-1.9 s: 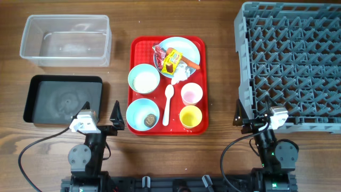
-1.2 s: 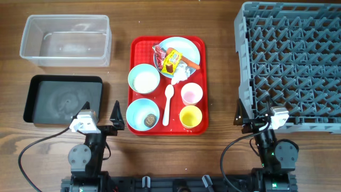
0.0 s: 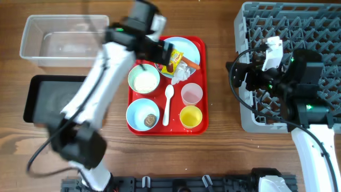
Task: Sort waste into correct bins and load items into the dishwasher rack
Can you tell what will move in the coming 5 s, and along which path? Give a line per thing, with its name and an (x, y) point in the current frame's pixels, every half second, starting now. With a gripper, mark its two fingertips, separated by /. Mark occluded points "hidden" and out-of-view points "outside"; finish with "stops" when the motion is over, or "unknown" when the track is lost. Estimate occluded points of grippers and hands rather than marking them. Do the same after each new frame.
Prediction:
pink cup: (192, 94) (192, 94) (189, 96) (180, 49) (191, 52) (200, 51) (204, 48) (205, 45) (203, 44) (202, 45) (218, 39)
robot's left gripper: (142, 48)/(168, 55) (169, 87)/(184, 90) (180, 97)/(181, 97) (171, 52)/(171, 52) (185, 54)/(185, 54) (190, 53)/(190, 53) (194, 53)/(194, 53) (196, 47)/(196, 47) (193, 45)/(193, 45) stops
robot's right gripper: (227, 64)/(251, 58) (224, 67)/(246, 62) (223, 71)/(242, 68) (215, 64)/(232, 57) (197, 63)/(202, 51) (193, 64)/(195, 53) (194, 62)/(194, 49) (197, 57)/(198, 44) (205, 56)/(205, 44) (208, 56)/(207, 44) (224, 51)/(224, 39)

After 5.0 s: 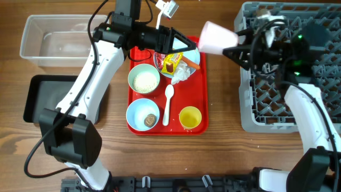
pink cup: (218, 39) (252, 36) (265, 63) (288, 98) (289, 102) (289, 106) stops
yellow cup: (190, 117) (190, 117) (190, 117) (190, 117) (190, 117) (190, 117) (189, 117) (186, 117) (189, 82) (193, 57) (194, 58)
robot's left gripper: (193, 47)/(195, 47) (178, 49)/(188, 47) (157, 49)/(172, 48) (148, 57)/(163, 56) (148, 57)/(163, 56) (148, 57)/(163, 56) (158, 78)/(174, 81) (178, 110)/(183, 113) (181, 90)/(181, 90) (186, 57)/(186, 57) (187, 56)/(187, 56)
robot's right gripper: (224, 51)/(224, 39) (252, 40)/(255, 38) (267, 65)/(280, 72) (292, 100)/(309, 111) (290, 102)/(306, 113) (283, 100)/(306, 115) (292, 77)/(319, 94) (276, 72)/(304, 84) (271, 69)/(298, 80) (220, 64)/(225, 52) (197, 72)/(197, 56)

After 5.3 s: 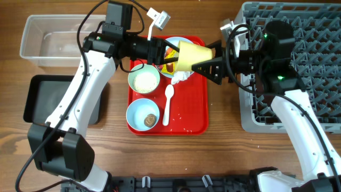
yellow cup: (194, 57) (194, 55) (210, 58) (235, 63) (300, 82) (322, 95) (317, 103) (312, 111) (310, 114) stops
robot's left gripper: (187, 56)/(187, 56) (186, 55)/(187, 57) (186, 55)/(187, 58) (172, 54)/(180, 56) (159, 54)/(169, 56) (158, 54)/(168, 56) (158, 54)/(168, 56) (151, 53)/(173, 57) (146, 52)/(169, 56) (133, 52)/(158, 57) (133, 51)/(158, 55)
robot's right gripper: (192, 67)/(194, 54) (193, 64)/(194, 53) (210, 59)/(211, 49) (225, 68)/(237, 69) (300, 69)/(317, 81) (320, 94)/(333, 109) (306, 102)/(327, 123) (315, 71)/outside (246, 75)/(280, 75) (195, 72)/(223, 68) (181, 68)/(205, 66)

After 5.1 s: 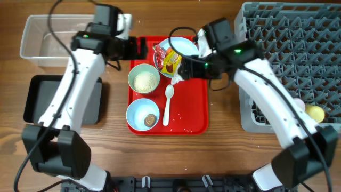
white plastic spoon: (168, 104) (168, 104) (168, 104) (171, 103) (226, 94) (304, 82) hidden hidden hidden hidden hidden
robot's left gripper: (123, 50)/(148, 50) (101, 58)/(125, 48) (101, 58)/(125, 48) (101, 60)/(125, 50) (101, 60)/(124, 50) (101, 60)/(124, 50) (101, 59)/(124, 49) (104, 71)/(126, 65) (117, 125)/(139, 119) (126, 120)/(128, 119) (126, 114)/(130, 112)
robot's right gripper: (179, 73)/(199, 73) (162, 110)/(178, 109) (163, 103)/(173, 104) (166, 100)/(166, 100) (215, 61)/(216, 61) outside outside (330, 71)/outside (216, 60)/(242, 64) (207, 66)/(232, 68) (208, 66)/(234, 69)

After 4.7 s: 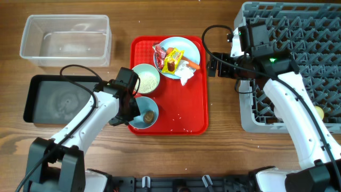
blue bowl: (142, 113) (143, 109) (145, 109) (143, 105) (117, 94) (92, 84) (90, 74) (147, 91) (161, 99) stops
brown round food scrap: (149, 117) (150, 113) (151, 114) (145, 111) (115, 111) (84, 111) (65, 111) stops
green bowl: (144, 78) (144, 78) (144, 78) (143, 71) (143, 71) (143, 71) (143, 71) (143, 71) (143, 71) (143, 72) (134, 74)
white rice: (144, 82) (144, 82) hidden (144, 74) (144, 74) (144, 74) (144, 74) (144, 74) (144, 74) (144, 74) (135, 78)
robot's left gripper: (127, 119)/(127, 119) (127, 105)/(136, 103) (158, 105)/(168, 107) (159, 109)/(159, 109) (113, 79)/(113, 79) (79, 80)/(79, 80) (90, 70)/(90, 70) (168, 102)/(169, 102) (158, 69)/(176, 73) (150, 70)/(161, 71) (156, 76)/(156, 76)
robot's right gripper: (207, 66)/(233, 68) (210, 66)/(236, 69) (213, 67)/(240, 70) (213, 67)/(240, 69) stops

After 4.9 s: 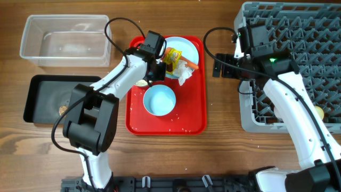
blue bowl: (159, 100) (159, 100) (159, 100) (159, 100) (159, 100) (159, 100) (159, 100) (160, 104) (161, 109) stops
green bowl: (141, 72) (107, 82) (87, 84) (77, 80) (71, 78) (102, 70) (139, 70) (145, 74) (142, 79) stops
white rice: (142, 76) (108, 86) (89, 93) (80, 99) (74, 102) (73, 102) (70, 100) stops
crumpled white napkin: (182, 73) (182, 73) (182, 73) (182, 73) (182, 73) (182, 73) (182, 73) (182, 73) (182, 73) (181, 67) (180, 60)
robot's left gripper: (157, 75)/(157, 75) (126, 72)/(126, 72) (88, 80)/(88, 80) (66, 72)/(66, 72) (65, 72)/(65, 72) (83, 69)/(83, 69) (161, 74)/(162, 74) (150, 81)/(158, 83) (156, 49)/(179, 55) (161, 60)/(178, 66) (170, 64)/(170, 64)

